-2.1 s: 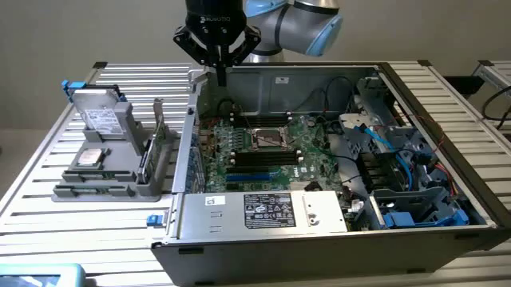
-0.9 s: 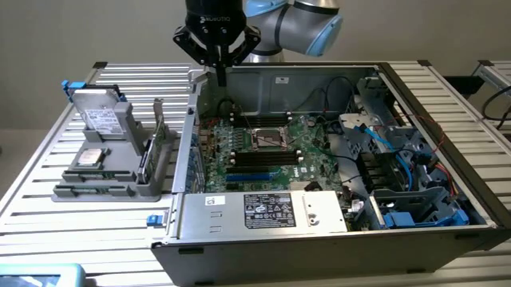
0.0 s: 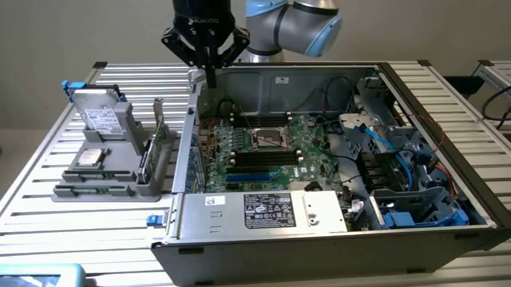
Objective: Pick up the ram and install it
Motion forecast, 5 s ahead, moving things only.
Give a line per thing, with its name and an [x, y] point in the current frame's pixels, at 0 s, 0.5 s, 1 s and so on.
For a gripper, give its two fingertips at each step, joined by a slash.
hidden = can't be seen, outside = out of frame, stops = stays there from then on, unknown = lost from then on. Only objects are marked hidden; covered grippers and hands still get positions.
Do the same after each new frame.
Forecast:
gripper: [213, 86]/[212, 86] [202, 88]/[202, 88] [191, 91]/[191, 91] [181, 94]/[180, 94] [171, 98]/[171, 98] [164, 102]/[164, 102] [158, 106]/[158, 106] [150, 111]/[150, 111] [141, 115]/[141, 115] [132, 119]/[132, 119] [124, 123]/[124, 123]

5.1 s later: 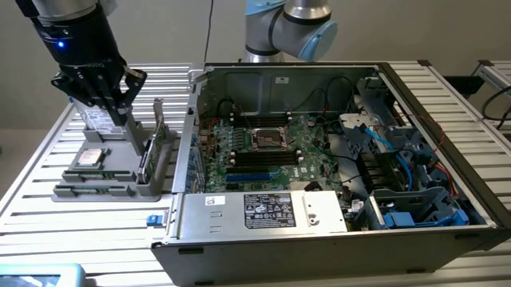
gripper: [122, 124]/[122, 124] [112, 127]/[111, 127] [98, 129]/[98, 129] [84, 131]/[84, 131] [75, 134]/[74, 134] [68, 136]/[68, 136] stops

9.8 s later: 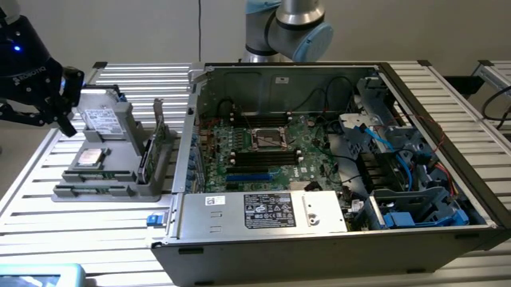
gripper: [71, 135]/[70, 135] [71, 134]/[71, 135] [72, 134]/[71, 134] [72, 134]/[72, 134] [72, 134]/[72, 134] [70, 134]/[70, 134] [68, 134]/[68, 134] [68, 134]/[67, 134] [71, 130]/[65, 139] [74, 132]/[65, 144] [73, 137]/[64, 148]

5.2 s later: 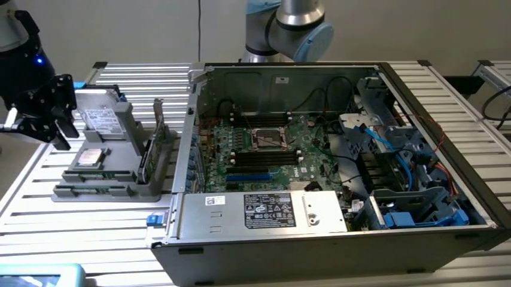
gripper: [73, 138]/[65, 150] [73, 141]/[66, 153] [75, 144]/[67, 156] [77, 146]/[70, 158] [79, 149]/[72, 160] [81, 152]/[74, 164] [84, 157]/[78, 168] [87, 161]/[81, 173] [89, 165]/[84, 177] [93, 169]/[87, 181] [95, 173]/[89, 184]

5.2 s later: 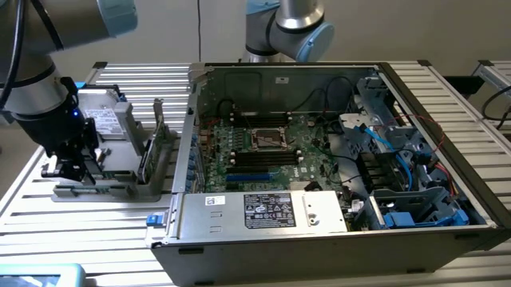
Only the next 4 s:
gripper: [95, 174]/[90, 185] [97, 177]/[92, 188] [99, 179]/[94, 190] [100, 180]/[95, 192] [101, 182]/[96, 193] [101, 183]/[97, 194] [102, 184]/[97, 195] [101, 188]/[99, 194] [99, 188]/[99, 190]

